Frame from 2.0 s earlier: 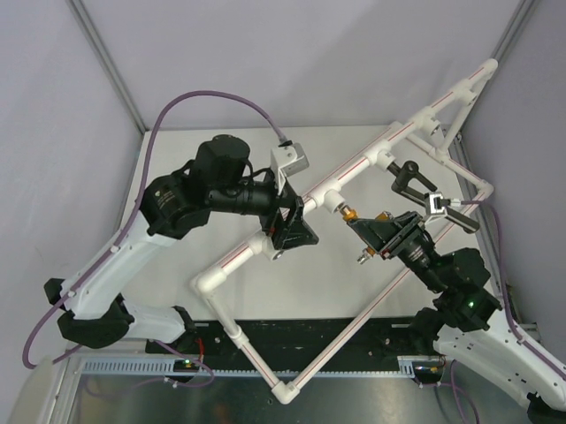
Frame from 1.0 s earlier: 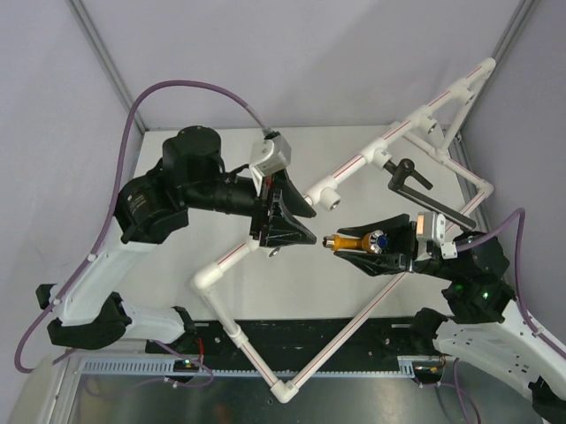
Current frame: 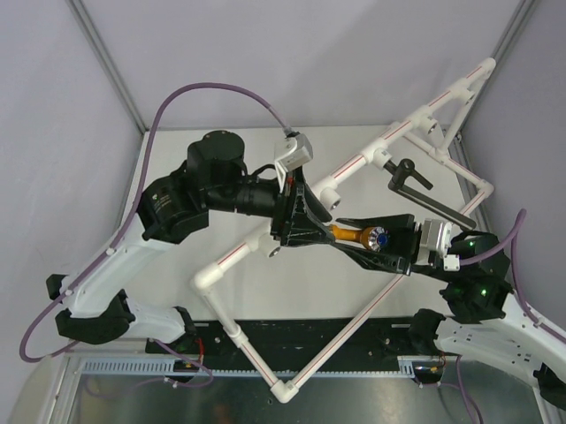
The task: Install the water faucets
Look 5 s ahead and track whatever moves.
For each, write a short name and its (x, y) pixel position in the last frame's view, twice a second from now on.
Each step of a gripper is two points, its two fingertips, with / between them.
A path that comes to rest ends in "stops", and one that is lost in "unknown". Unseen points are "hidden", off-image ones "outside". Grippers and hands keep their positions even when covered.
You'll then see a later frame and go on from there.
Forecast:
orange faucet with chrome knob: (363, 237) (363, 232) (368, 226) (368, 218) (369, 227) (367, 237) (369, 237) (370, 236) (371, 235) (376, 233) (385, 232)
robot's left gripper: (332, 220)/(335, 239) (336, 226)/(336, 228) (340, 218)/(341, 221) (341, 211)/(341, 214) (340, 219)/(339, 222) (338, 227)/(337, 230) (341, 226)/(340, 229) (344, 226)/(343, 228) (345, 224)/(344, 226) (343, 203)/(336, 225) (306, 181)/(315, 199)
robot's right gripper: (328, 240)/(333, 220) (328, 235)/(335, 215) (332, 238)/(343, 208) (350, 242)/(366, 208) (352, 239)/(365, 210) (344, 239)/(354, 214) (340, 240)/(349, 216) (344, 240)/(351, 218) (347, 236)/(351, 222) (355, 235)/(361, 222) (367, 235)/(373, 224)

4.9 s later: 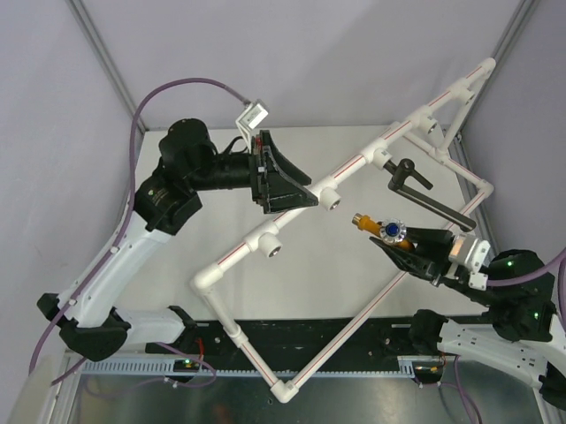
orange faucet with chrome knob: (386, 232) (383, 228) (382, 228) (380, 228) (379, 228) (378, 228) (376, 229) (375, 229) stops
robot's left gripper: (310, 180)/(317, 199) (289, 195)/(308, 214) (301, 212)/(309, 221) (299, 207)/(304, 211) (299, 207)/(305, 212) (299, 207)/(305, 213) (299, 207)/(304, 213) (296, 204)/(301, 211) (292, 201)/(297, 208) (290, 199)/(295, 207) (284, 195)/(290, 203)
robot's right gripper: (368, 235)/(374, 223) (367, 228)/(373, 218) (358, 225)/(364, 215) (350, 227)/(354, 220) (341, 227)/(343, 221) (342, 223)/(344, 217) (339, 218)/(342, 212) (337, 215)/(338, 209) (334, 211)/(332, 206) (331, 209)/(329, 204) (323, 205)/(323, 200)

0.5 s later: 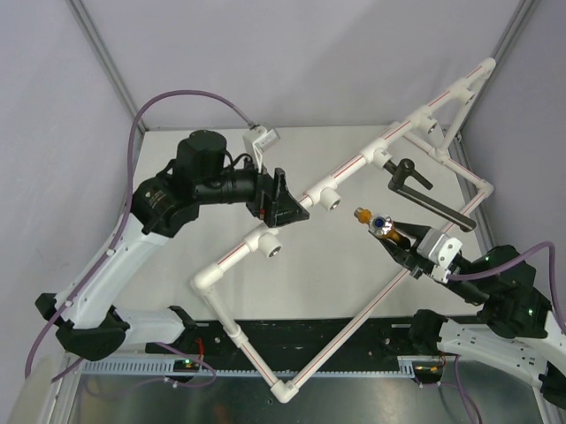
orange faucet with chrome knob: (383, 228) (382, 228) (380, 228) (379, 228) (378, 228) (376, 229) (375, 229) (374, 229) stops
robot's left gripper: (289, 196)/(308, 214) (301, 212)/(309, 221) (299, 207)/(304, 211) (299, 207)/(305, 212) (299, 207)/(305, 213) (299, 207)/(304, 213) (296, 204)/(301, 211) (292, 201)/(297, 208) (290, 199)/(295, 207) (284, 195)/(290, 203) (279, 191)/(285, 199)
robot's right gripper: (366, 228)/(373, 218) (357, 225)/(364, 215) (350, 227)/(354, 220) (341, 227)/(343, 221) (342, 223)/(344, 217) (339, 218)/(342, 212) (337, 215)/(338, 209) (334, 211)/(332, 206) (331, 209)/(329, 204) (323, 205)/(322, 200) (317, 202)/(319, 196)

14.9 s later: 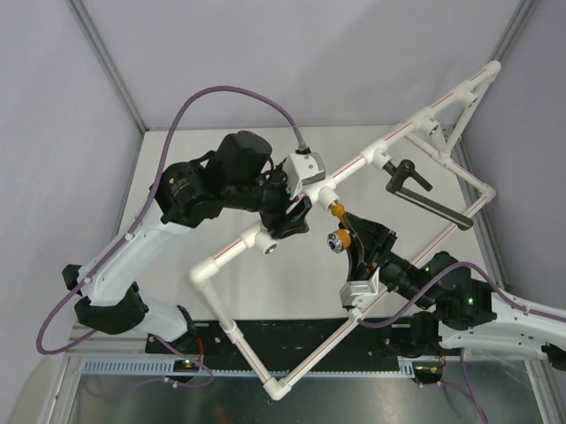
orange faucet with chrome knob: (344, 232) (339, 228) (335, 223) (329, 217) (320, 210) (314, 203) (312, 197) (311, 194) (313, 191) (316, 193) (319, 196)
white pipe frame with sockets: (350, 223) (348, 219) (346, 216) (342, 213) (335, 209) (330, 206) (327, 205) stops
robot's left gripper: (301, 207)/(310, 231) (302, 205)/(309, 224) (295, 198)/(301, 205) (291, 195)/(297, 202) (279, 187)/(285, 195) (276, 184)/(282, 192) (270, 182)/(275, 190) stops
robot's right gripper: (336, 224)/(340, 216) (336, 219)/(337, 212) (329, 212)/(328, 206) (324, 208)/(323, 202) (308, 202)/(311, 194) (304, 199)/(309, 190) (296, 196)/(304, 188) (292, 193)/(300, 187) (293, 189)/(300, 187) (299, 185)/(301, 187) (305, 186)/(304, 191)

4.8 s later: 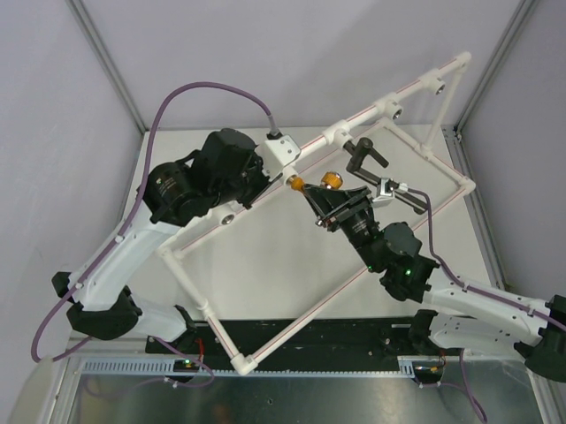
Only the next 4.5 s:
orange faucet with chrome knob: (318, 194) (320, 199) (320, 203) (321, 206) (322, 209) (322, 212) (325, 213) (325, 212) (321, 211) (318, 211)
white pipe frame with sockets: (324, 206) (325, 207) (325, 208) (326, 209) (326, 211) (326, 213) (323, 216) stops
robot's left gripper: (264, 182)/(270, 190) (268, 184)/(274, 193) (269, 186)/(290, 220) (270, 191)/(290, 227) (273, 195)/(291, 231) (273, 198)/(290, 236) (272, 202)/(288, 239) stops
robot's right gripper: (302, 185)/(303, 189) (308, 188)/(306, 194) (309, 190)/(305, 197) (313, 194)/(308, 201) (316, 195)/(310, 205) (312, 197)/(306, 212) (312, 200)/(310, 211) (312, 202)/(316, 206) (312, 209)/(320, 207) (296, 217)/(308, 208)

